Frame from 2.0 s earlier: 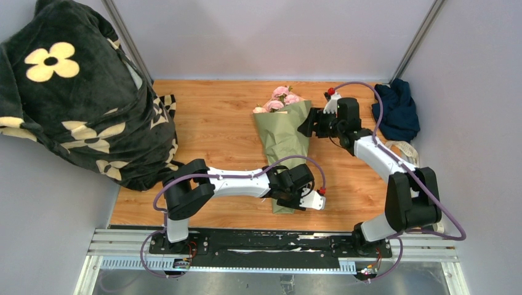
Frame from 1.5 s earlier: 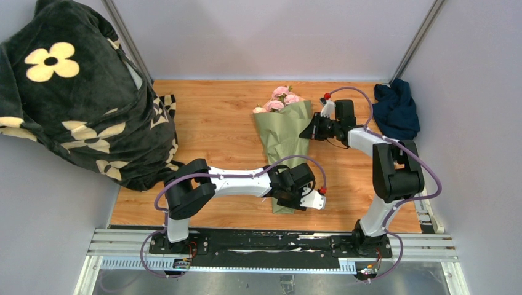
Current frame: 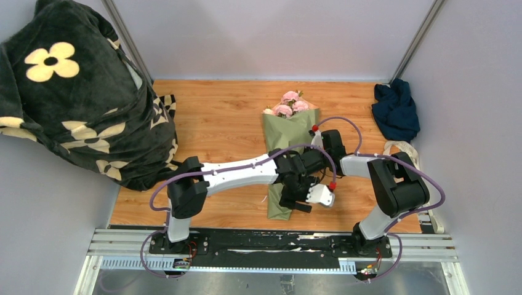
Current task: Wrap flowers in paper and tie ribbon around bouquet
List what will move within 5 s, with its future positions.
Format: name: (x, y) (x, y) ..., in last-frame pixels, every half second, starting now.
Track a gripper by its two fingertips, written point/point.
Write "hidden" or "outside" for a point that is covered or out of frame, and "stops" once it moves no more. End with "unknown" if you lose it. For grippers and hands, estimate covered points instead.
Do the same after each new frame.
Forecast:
pink flower bouquet in green paper: (289, 147) (289, 147) (289, 147) (289, 147) (286, 146) (286, 148) (278, 150) (276, 151) (276, 151) (281, 146) (284, 145)
robot's left gripper: (298, 192)/(292, 208) (252, 115)/(266, 121) (270, 131)/(276, 131) (274, 130)/(274, 130) (270, 126)/(270, 126) (264, 130)/(273, 130) (246, 123)/(261, 124) (227, 140)/(238, 138) (237, 161)/(248, 170) (262, 165)/(262, 165) (286, 169)/(286, 169)
robot's right gripper: (295, 168)/(295, 168) (295, 168)/(295, 168) (296, 166)/(296, 166) (278, 169)/(282, 165) (260, 195)/(255, 180) (289, 175)/(289, 175) (279, 180)/(279, 180) (277, 179)/(277, 179) (278, 179)/(278, 179) (276, 177)/(276, 177) (278, 163)/(278, 163)

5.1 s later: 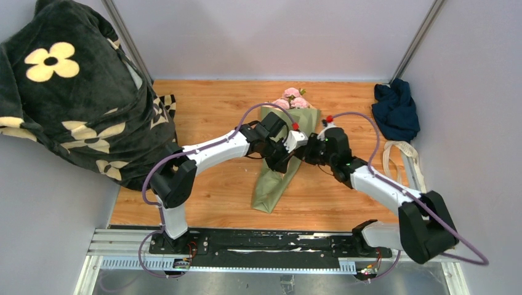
robot's left gripper: (286, 172)/(286, 172) (297, 183)/(297, 183) (298, 184)/(298, 184) (297, 184)/(297, 184) (297, 183)/(297, 184) (301, 179)/(300, 196) (298, 188)/(296, 197) (297, 210)/(292, 221) stops
robot's right gripper: (293, 152)/(295, 153) (301, 151)/(301, 151) (317, 137)/(325, 140) (316, 141)/(328, 144) (310, 155)/(311, 156) (311, 149)/(311, 149) (311, 146)/(311, 146) (311, 145)/(311, 145) (328, 138)/(339, 139) (296, 159)/(313, 155) (306, 143)/(325, 137)

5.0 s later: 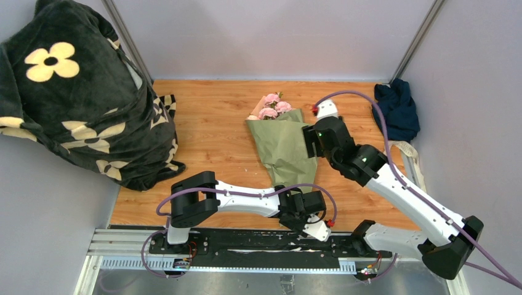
cream ribbon: (403, 163) (403, 163) (403, 163) (403, 163) (403, 163) (400, 163) (389, 143) (362, 124) (359, 145) (367, 153) (358, 155)
robot's right gripper: (310, 142)/(330, 136) (292, 156)/(311, 150) (290, 153)/(300, 151) (297, 149)/(302, 149) (371, 136)/(388, 144) (384, 153)/(387, 155) (372, 105)/(372, 105) (359, 108)/(359, 108) (392, 134)/(407, 144) (333, 135)/(351, 139) (345, 139)/(365, 140)

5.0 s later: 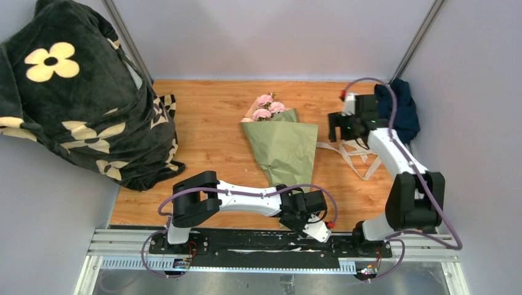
pink flower bouquet in green paper: (282, 150) (282, 150) (282, 150) (282, 150) (277, 150) (268, 149) (268, 138) (275, 118) (277, 112) (280, 112) (283, 121)
cream ribbon: (357, 156) (355, 153) (355, 151) (363, 152) (363, 152) (361, 151) (358, 154) (354, 158) (352, 159) (342, 176) (309, 183)
robot's left gripper: (298, 209)/(291, 222) (298, 210)/(291, 222) (298, 210)/(290, 222) (298, 210)/(290, 222) (298, 210)/(290, 222) (298, 208)/(290, 221) (293, 172)/(288, 190) (322, 156)/(318, 173) (320, 157)/(320, 158) (293, 236)/(293, 236) (222, 190)/(222, 190)
robot's right gripper: (332, 136)/(351, 133) (319, 148)/(332, 141) (307, 164)/(313, 161) (314, 157)/(329, 158) (286, 168)/(297, 170) (281, 169)/(281, 169) (283, 130)/(283, 130) (290, 122)/(290, 122) (291, 123)/(291, 123) stops

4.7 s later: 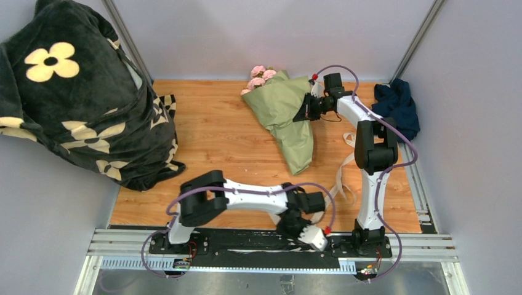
pink flower bouquet in green paper: (282, 112) (283, 126) (280, 140) (273, 154) (269, 162) stops
cream ribbon: (336, 185) (296, 182) (286, 166) (287, 160) (290, 158) (295, 160) (297, 159) (295, 155) (294, 151) (281, 152) (259, 160)
robot's left gripper: (284, 237)/(284, 237) (223, 181)/(223, 181) (222, 94)/(222, 94) (228, 71)/(228, 71) (280, 151)/(280, 151) (282, 155)/(282, 155) (282, 155)/(282, 155) (282, 155)/(282, 155) (283, 155)/(283, 155) (283, 155)/(283, 155) (276, 149)/(276, 149)
robot's right gripper: (294, 120)/(294, 120) (292, 120)/(292, 120) (287, 154)/(287, 154) (274, 171)/(274, 171) (274, 174)/(277, 175) (303, 162)/(317, 167) (346, 117)/(359, 121) (345, 134)/(358, 138) (354, 135)/(354, 135) (343, 96)/(343, 96) (268, 150)/(268, 150)

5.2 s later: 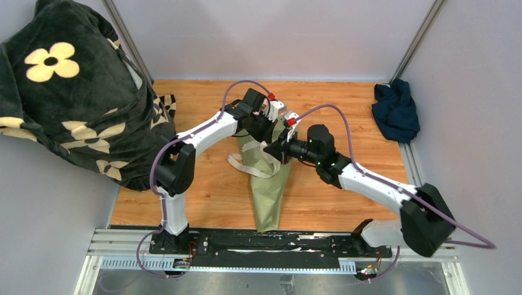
robot's left gripper: (271, 142)/(271, 142) (245, 137)/(245, 137) (281, 146)/(281, 146) (275, 122)/(275, 122) (270, 108)/(277, 121) (261, 113)/(265, 134) (268, 147)/(268, 167) (268, 157)/(268, 157) (267, 146)/(267, 146) (266, 151)/(266, 151) (261, 177)/(261, 177)
robot's right gripper: (264, 148)/(264, 148) (272, 143)/(272, 143) (245, 147)/(247, 145) (272, 139)/(275, 138) (277, 147)/(278, 147) (276, 147)/(278, 146) (276, 147)/(277, 147) (279, 152)/(280, 152) (275, 162)/(275, 162) (268, 176)/(268, 176) (272, 172)/(272, 172)

